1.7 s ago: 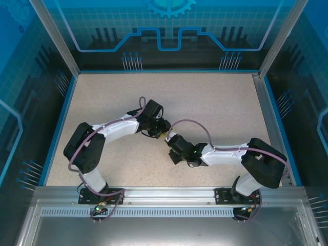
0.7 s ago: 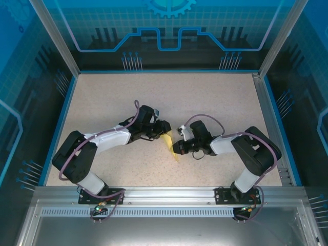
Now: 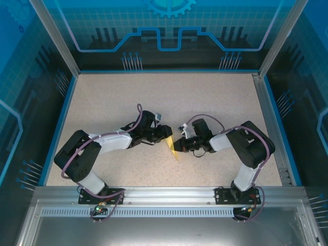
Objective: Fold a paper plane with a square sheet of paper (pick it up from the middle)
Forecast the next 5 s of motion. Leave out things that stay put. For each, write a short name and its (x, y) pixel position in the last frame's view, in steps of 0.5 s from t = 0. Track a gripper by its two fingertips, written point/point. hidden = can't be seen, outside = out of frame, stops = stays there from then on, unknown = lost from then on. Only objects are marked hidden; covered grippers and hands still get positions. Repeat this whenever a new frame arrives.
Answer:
robot's right gripper: (172, 148)/(172, 148) (172, 148)/(172, 148) (172, 146)/(172, 146) (172, 144)/(172, 144) (173, 145)/(173, 145) (173, 145)/(174, 145) (174, 146)/(177, 146) stops

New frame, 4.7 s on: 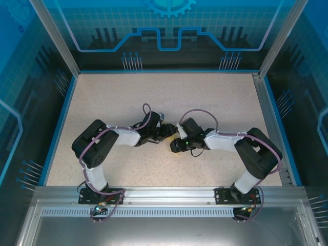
robot's right gripper: (172, 148)/(179, 146) (175, 147)/(179, 146) (175, 147)/(179, 146) (176, 146)/(179, 146) (175, 147)/(179, 147) (176, 149)/(180, 149) (176, 147)/(177, 147) (179, 151)/(179, 151) (179, 152)/(180, 152) (180, 150)/(183, 151) (174, 148)/(175, 148)

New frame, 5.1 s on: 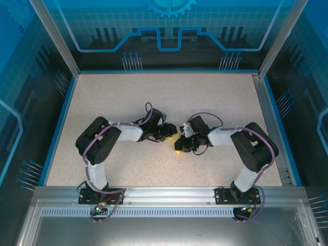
robot's left gripper: (172, 136)/(177, 133) (172, 136)/(177, 133) (172, 136)/(177, 133) (172, 136)/(177, 133) (172, 136)/(177, 133) (171, 135)/(178, 132) (171, 129)/(175, 128) (169, 133)/(173, 131) (167, 128)/(171, 126) (162, 121)/(167, 119) (173, 125)/(177, 124)
robot's right gripper: (174, 149)/(175, 149) (175, 153)/(176, 153) (176, 156)/(177, 156) (181, 161)/(183, 161) (173, 146)/(174, 146) (176, 149)/(177, 149) stops

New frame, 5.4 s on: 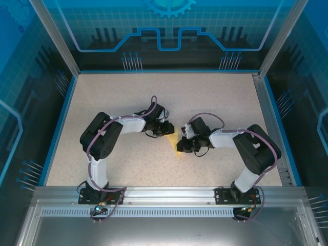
robot's left gripper: (170, 133)/(173, 133) (170, 133)/(173, 133) (170, 133)/(174, 133) (171, 133)/(174, 133) (171, 134)/(174, 133) (171, 133)/(174, 133) (171, 134)/(174, 133) (171, 134)/(174, 133) (171, 134)/(175, 133) (172, 127)/(176, 126) (173, 139)/(176, 138)
robot's right gripper: (177, 150)/(177, 150) (169, 141)/(170, 141) (170, 143)/(171, 143) (172, 147)/(174, 148) (174, 150)/(176, 150) (174, 155)/(176, 155) (176, 157)/(178, 157) (180, 160)/(182, 160) (175, 150)/(177, 150) stops

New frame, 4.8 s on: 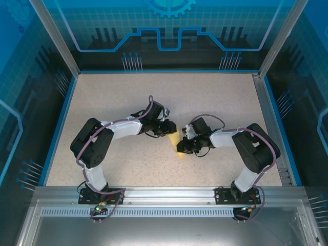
robot's left gripper: (173, 132)/(176, 131) (172, 138)/(175, 137) (167, 132)/(171, 131) (163, 127)/(167, 126) (163, 121)/(167, 119) (169, 127)/(172, 126) (163, 124)/(167, 122) (171, 121)/(174, 120) (171, 132)/(174, 131) stops
robot's right gripper: (177, 151)/(177, 151) (177, 151)/(178, 151) (177, 151)/(178, 151) (177, 151)/(178, 151) (177, 151)/(178, 151) (177, 151)/(178, 151) (177, 151)/(178, 151) (177, 151)/(178, 151) (176, 149)/(177, 149) (170, 143)/(172, 144) (172, 147)/(174, 148)

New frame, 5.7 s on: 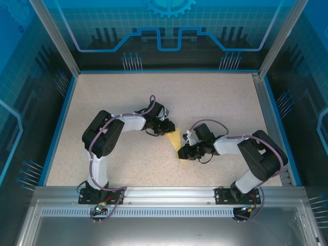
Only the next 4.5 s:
robot's left gripper: (171, 132)/(174, 131) (171, 132)/(174, 131) (169, 129)/(177, 126) (165, 133)/(177, 132) (167, 136)/(179, 135) (167, 135)/(180, 135) (169, 136)/(180, 136) (170, 136)/(178, 136) (165, 138)/(171, 138) (164, 139)/(168, 139)
robot's right gripper: (178, 158)/(179, 158) (183, 165)/(185, 165) (190, 151)/(195, 151) (191, 147)/(197, 148) (190, 147)/(197, 148) (190, 146)/(197, 148) (190, 146)/(197, 148) (190, 146)/(197, 148) (186, 146)/(194, 148) (178, 144)/(185, 146)

